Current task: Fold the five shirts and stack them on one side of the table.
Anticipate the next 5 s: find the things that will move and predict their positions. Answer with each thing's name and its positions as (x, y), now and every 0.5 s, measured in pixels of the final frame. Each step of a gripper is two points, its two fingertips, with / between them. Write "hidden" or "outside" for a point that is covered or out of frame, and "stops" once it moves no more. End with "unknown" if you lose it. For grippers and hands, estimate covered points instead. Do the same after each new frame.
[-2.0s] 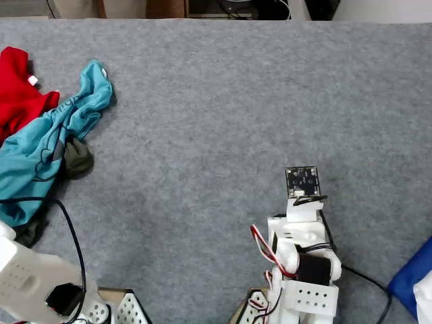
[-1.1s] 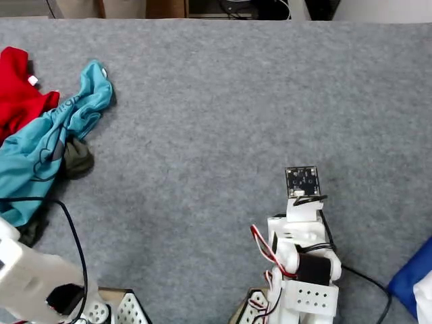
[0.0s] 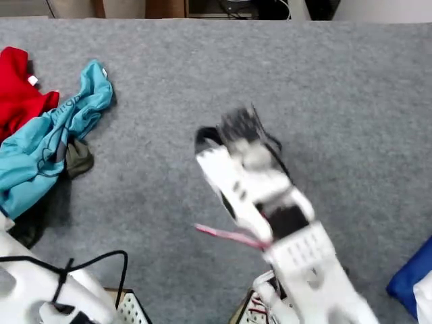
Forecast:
teal printed T-shirt: (46, 144) (45, 148) (45, 149) (45, 150) (45, 151) (45, 151) (45, 151) (45, 151) (60, 148) (125, 138) (189, 116)
left gripper: (1, 190)/(2, 194) (2, 204)/(5, 208) (3, 207)/(6, 211) (5, 207)/(8, 212) (5, 207)/(9, 212) (5, 207)/(9, 212) (5, 207)/(9, 212) (5, 207)/(9, 212) (17, 193)/(21, 198) (67, 173)/(72, 179) (91, 158)/(96, 163)
right gripper: (201, 131)/(213, 128) (119, 105)/(128, 99) (89, 124)/(103, 109) (92, 125)/(106, 111) (100, 118)/(113, 106) (93, 124)/(109, 109) (88, 129)/(98, 119) (92, 124)/(97, 119) (105, 106)/(111, 102) (179, 77)/(185, 75) (259, 57)/(266, 56)

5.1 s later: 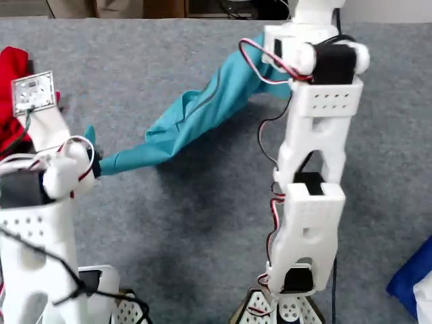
teal printed T-shirt: (201, 111) (201, 132) (201, 153) (205, 168) (208, 173) (209, 174) (209, 173) (206, 158) (211, 138) (208, 142) (203, 152)
left gripper: (94, 155)/(99, 160) (82, 134)/(87, 133) (91, 141)/(96, 139) (92, 161)/(97, 159) (90, 179)/(95, 178) (90, 184)/(95, 183) (90, 177)/(96, 175) (98, 135)/(103, 136) (110, 84)/(114, 87) (115, 62)/(124, 66) (117, 47)/(133, 53)
right gripper: (275, 53)/(281, 53) (278, 107)/(285, 107) (280, 172)/(287, 172) (271, 192)/(290, 191) (222, 157)/(246, 151) (175, 134)/(192, 127) (165, 129)/(173, 126) (193, 101)/(199, 99) (228, 67)/(235, 65) (229, 76)/(240, 71) (220, 94)/(237, 87)

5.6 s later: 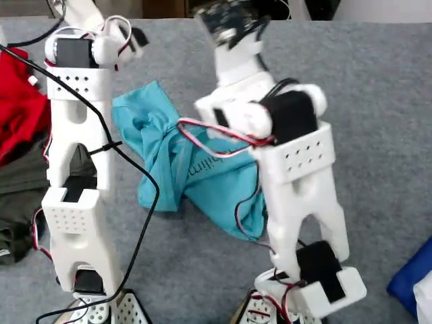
teal printed T-shirt: (196, 163) (198, 164) (198, 165) (196, 165) (195, 164) (190, 163) (180, 162) (179, 164) (176, 161) (162, 152) (94, 170)
left gripper: (119, 28)/(144, 36) (140, 109)/(163, 115) (154, 174)/(176, 177) (144, 173)/(159, 176) (133, 173)/(143, 174) (121, 176)/(127, 178) (104, 180)/(110, 181) (98, 184)/(104, 184) (94, 183)/(100, 183) (59, 141)/(64, 147) outside
right gripper: (209, 117)/(234, 105) (230, 100)/(252, 92) (244, 87)/(263, 81) (230, 89)/(249, 84) (216, 91)/(236, 86) (185, 100)/(205, 94) (156, 117)/(171, 110) (155, 125)/(163, 121) (163, 113)/(169, 110) (200, 49)/(207, 47) (279, 15)/(301, 14)

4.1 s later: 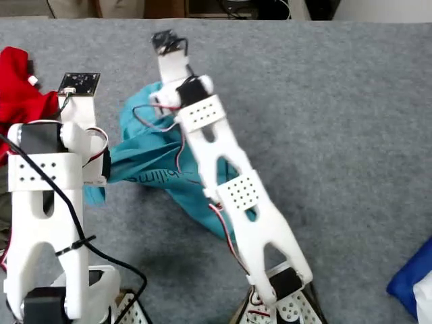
teal printed T-shirt: (175, 160) (159, 150) (78, 175) (55, 173) (102, 155) (233, 146) (198, 160) (181, 171) (174, 175) stops
left gripper: (94, 182)/(100, 182) (51, 131)/(55, 138) outside outside (70, 68)/(79, 75) (219, 41)/(226, 58) (154, 68)/(160, 77) (102, 125)/(105, 129) (76, 159)/(79, 163) (66, 183)/(70, 186) (66, 185)/(70, 188)
right gripper: (165, 109)/(171, 107) (209, 34)/(215, 32) (296, 10)/(322, 9) (316, 23)/(339, 21) (312, 58)/(322, 56) (373, 78)/(383, 81) (321, 92)/(338, 94) (261, 124)/(281, 122) (236, 151)/(255, 145) (200, 135)/(219, 131) (196, 140)/(209, 137)

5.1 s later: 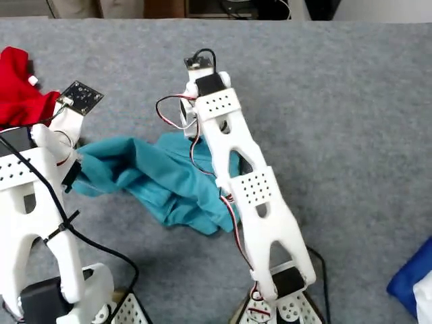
teal printed T-shirt: (172, 178) (174, 169) (175, 160) (172, 173) (171, 188) (171, 190) stops
left gripper: (66, 185)/(70, 188) (67, 177)/(71, 180) (67, 168)/(71, 172) (69, 171)/(73, 175) (68, 176)/(72, 180) (64, 176)/(68, 181) (61, 177)/(65, 181) stops
right gripper: (195, 141)/(207, 138) (205, 125)/(215, 122) (216, 108)/(224, 106) (215, 163)/(222, 160) (197, 232)/(203, 227) (186, 235)/(196, 226) (185, 215)/(200, 203) (183, 229)/(199, 216) (176, 254)/(191, 238) (171, 270)/(185, 253) (173, 268)/(180, 260)

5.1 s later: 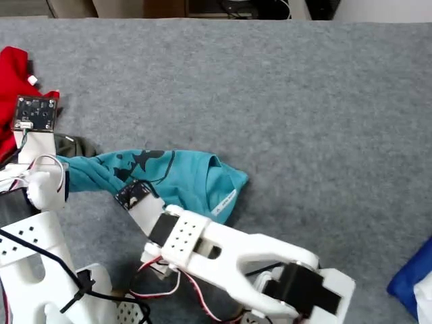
teal printed T-shirt: (171, 191) (171, 188) (171, 186) (174, 178) (180, 167) (179, 175) (177, 184) (177, 184) (177, 184) (178, 182) (179, 178)
left gripper: (62, 180)/(66, 184) (62, 180)/(66, 184) (62, 180)/(66, 184) (63, 182)/(67, 186) (64, 185)/(68, 189) (68, 202)/(72, 205) (69, 210)/(74, 212) (69, 206)/(74, 209) (72, 204)/(77, 206) stops
right gripper: (174, 267)/(179, 261) (182, 236)/(187, 231) (190, 205)/(196, 201) (209, 162)/(216, 158) (236, 110)/(243, 107) (273, 64)/(288, 65) (242, 76)/(263, 73) (195, 107)/(217, 102) (192, 122)/(213, 118) (198, 122)/(214, 119) (201, 114)/(212, 112)

